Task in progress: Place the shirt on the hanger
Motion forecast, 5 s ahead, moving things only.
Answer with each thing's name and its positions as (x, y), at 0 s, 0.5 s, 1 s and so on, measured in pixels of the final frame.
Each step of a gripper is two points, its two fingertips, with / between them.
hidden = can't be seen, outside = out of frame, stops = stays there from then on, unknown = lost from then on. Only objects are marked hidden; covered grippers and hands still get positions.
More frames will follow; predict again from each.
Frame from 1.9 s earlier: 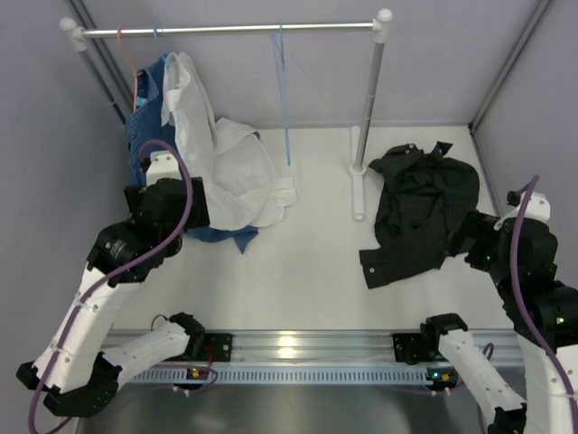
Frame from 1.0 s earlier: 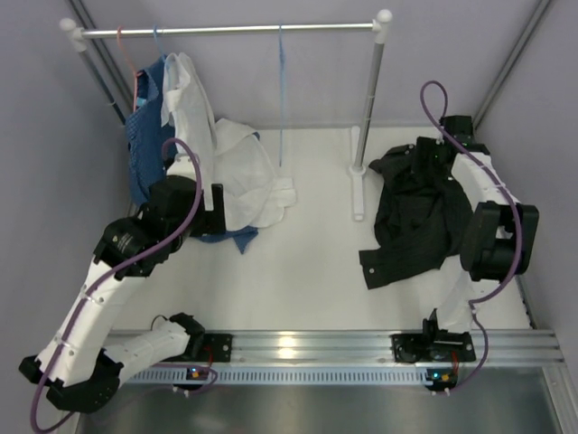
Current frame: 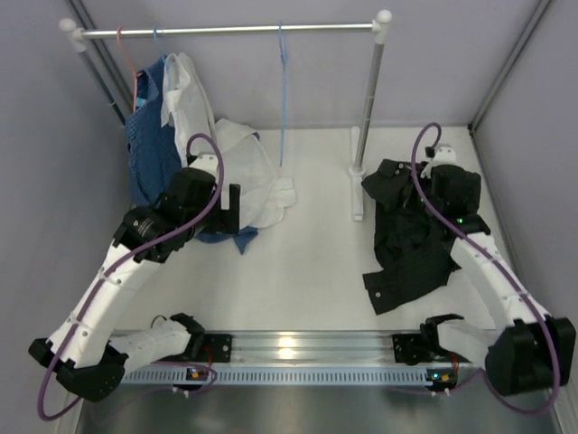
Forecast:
black pinstriped shirt: (417, 231) (393, 254) (391, 256) (391, 256) (391, 257) (390, 257) (390, 257) (390, 257) (375, 250) (357, 251) (339, 268)
robot's left gripper: (200, 214)/(237, 217) (248, 206)/(280, 205) (278, 265)/(308, 261) (269, 266)/(297, 258) (264, 269)/(292, 261) (267, 269)/(297, 263) (304, 253)/(330, 242) (337, 247)/(337, 247) (345, 131)/(345, 131) (374, 227)/(375, 227) (352, 244)/(352, 244)
robot's right gripper: (403, 190)/(404, 190) (364, 266)/(368, 266) (376, 234)/(407, 233) (341, 202)/(366, 192) (358, 235)/(372, 227) (363, 230)/(364, 229) (369, 225)/(370, 225) (375, 220)/(376, 219) (380, 151)/(381, 150) (420, 187)/(421, 187) (397, 243)/(411, 242)

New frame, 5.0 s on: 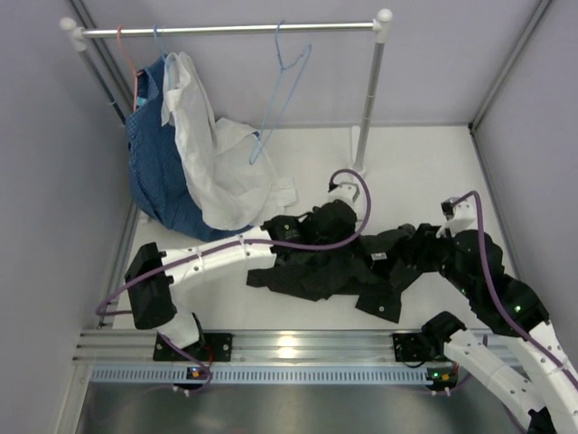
black pinstriped shirt: (339, 269) (336, 259) (334, 261) (334, 261) (334, 261) (335, 259) (334, 259) (333, 259) (336, 256) stops
robot's left gripper: (352, 244)/(352, 244) (330, 232)/(331, 232) (327, 231)/(327, 231) (325, 229)/(325, 229) (324, 228)/(324, 228) (329, 237)/(329, 237) (323, 242)/(323, 242) (321, 240)/(321, 240) (314, 221)/(337, 222) (320, 234)/(355, 228) (326, 236)/(352, 225)
robot's right gripper: (397, 243)/(411, 242) (374, 226)/(402, 205) (364, 201)/(382, 194) (358, 230)/(369, 226) (383, 228)/(387, 227) (362, 216)/(380, 199) (346, 211)/(361, 192) (359, 233)/(368, 225) (382, 217)/(383, 217) (393, 216)/(394, 216) (395, 218)/(396, 218)

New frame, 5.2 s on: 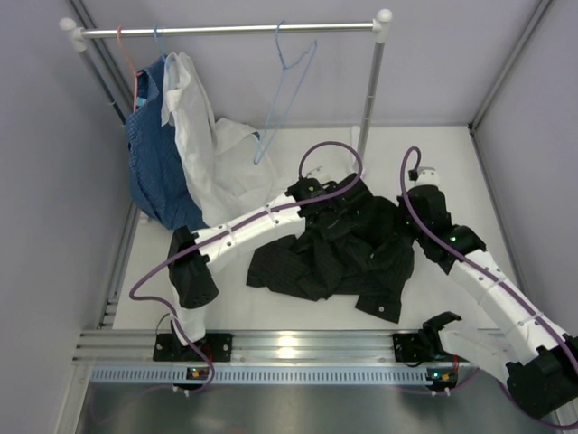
black pinstriped shirt: (339, 255) (339, 255) (335, 258) (328, 263) (323, 265) stops
light blue wire hanger: (286, 90) (283, 90) (283, 90) (283, 90) (290, 86) (302, 81) (315, 85) (310, 85) (321, 79) (329, 72) (350, 92)
robot's left gripper: (330, 237)/(351, 227) (335, 235)/(336, 235) (319, 242)/(319, 242) (292, 261)/(292, 261) (294, 266)/(294, 266) (297, 268)/(297, 268) (297, 269)/(297, 269) (297, 269)/(298, 269) (297, 269)/(298, 269) (298, 267)/(299, 267) (301, 251)/(301, 251)
robot's right gripper: (396, 217)/(397, 217) (397, 214)/(397, 214) (371, 213)/(402, 208) (294, 144)/(327, 142) (261, 114)/(291, 112) (304, 131)/(309, 130) (316, 124)/(321, 123) (317, 125)/(323, 124) (321, 117)/(322, 117) (330, 98)/(331, 98) (370, 104)/(371, 104)

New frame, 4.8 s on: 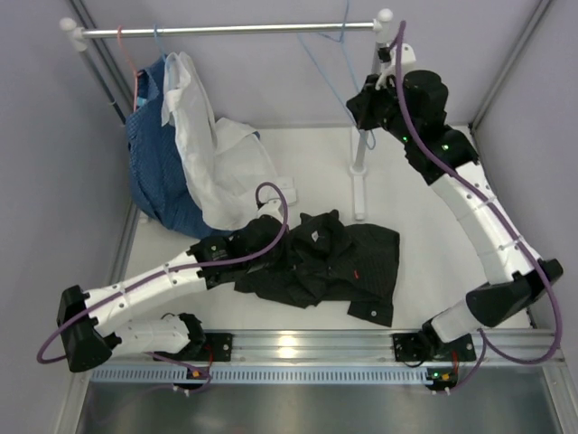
black pinstriped shirt: (323, 265) (321, 262) (316, 261) (314, 260) (306, 265) (296, 266) (293, 268) (292, 271) (289, 264) (289, 257) (289, 253)
light blue wire hanger: (342, 78) (361, 115) (368, 221) (359, 238) (336, 241) (324, 236) (315, 231) (312, 231) (309, 217) (303, 209) (304, 199)
robot's left gripper: (300, 261)/(300, 261) (301, 240)/(301, 240) (283, 225)/(284, 225) (289, 226)/(289, 226) (305, 235)/(305, 235) (271, 207)/(271, 207) (272, 221)/(272, 221) (307, 233)/(308, 233) (305, 220)/(305, 221) (296, 200)/(296, 200) (301, 204)/(301, 204)
robot's right gripper: (347, 103)/(348, 102) (380, 138)/(381, 138) (396, 252)/(397, 252) (388, 261)/(389, 260) (360, 254)/(360, 254) (355, 254)/(355, 253) (350, 245)/(350, 244) (340, 233)/(339, 232) (338, 226)/(338, 225) (332, 227)/(332, 226) (331, 221)/(331, 221)

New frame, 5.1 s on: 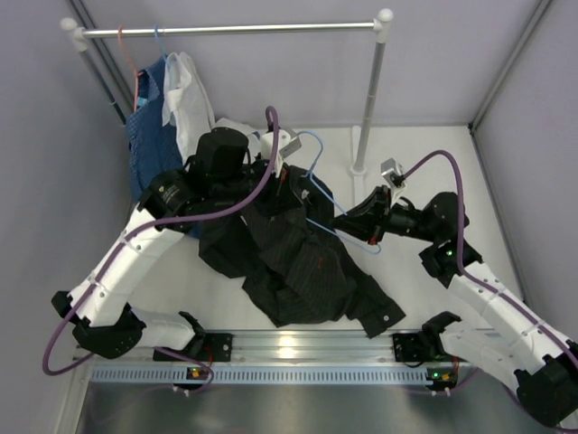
black pinstriped shirt: (289, 252) (288, 246) (288, 249) (289, 255) (289, 259) (290, 263) (292, 269) (289, 270) (285, 286) (286, 298) (287, 298)
light blue wire hanger: (304, 197) (310, 194) (314, 205) (316, 218) (315, 224) (314, 231) (318, 238) (310, 227) (291, 278) (281, 306) (284, 302)
robot's left gripper: (301, 203)/(301, 204) (290, 164)/(314, 193) (285, 136)/(305, 175) (296, 171)/(303, 207) (304, 188)/(307, 216) (308, 208)/(308, 216) (310, 224)/(310, 226) (299, 216)/(300, 219) (274, 267)/(274, 269) (264, 295)/(264, 298) (272, 292)/(272, 294)
robot's right gripper: (330, 222)/(330, 221) (330, 221)/(330, 221) (335, 233)/(335, 232) (340, 242)/(340, 241) (340, 246)/(340, 246) (340, 248)/(340, 247) (340, 246)/(340, 245) (366, 222)/(389, 209) (364, 227)/(387, 234) (309, 281)/(313, 271) (288, 300)/(289, 289)

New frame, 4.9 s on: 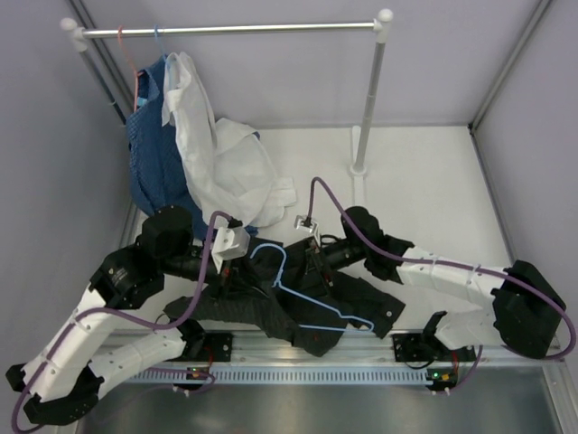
black pinstriped shirt: (287, 298) (287, 297) (289, 294) (290, 286) (298, 276) (305, 270) (310, 257) (319, 242) (330, 256) (342, 260) (355, 251)
light blue wire hanger: (284, 304) (285, 297) (286, 288) (290, 251) (296, 229) (296, 234) (307, 209) (330, 183) (350, 217) (358, 221) (379, 209)
robot's left gripper: (271, 293)/(271, 295) (272, 287)/(272, 289) (273, 280)/(273, 282) (267, 239)/(268, 241) (269, 227)/(270, 229) (281, 232)/(282, 234) (290, 212)/(291, 213) (323, 177)/(325, 178) (344, 205)/(345, 207) (354, 207)/(354, 209) (325, 158)/(343, 189)
robot's right gripper: (292, 301)/(291, 289) (292, 301)/(293, 293) (301, 290)/(301, 290) (340, 237)/(341, 237) (363, 217)/(364, 217) (379, 202)/(379, 202) (356, 204)/(357, 204) (351, 213)/(362, 211) (362, 173)/(365, 158) (341, 184)/(341, 178) (369, 163)/(369, 163)

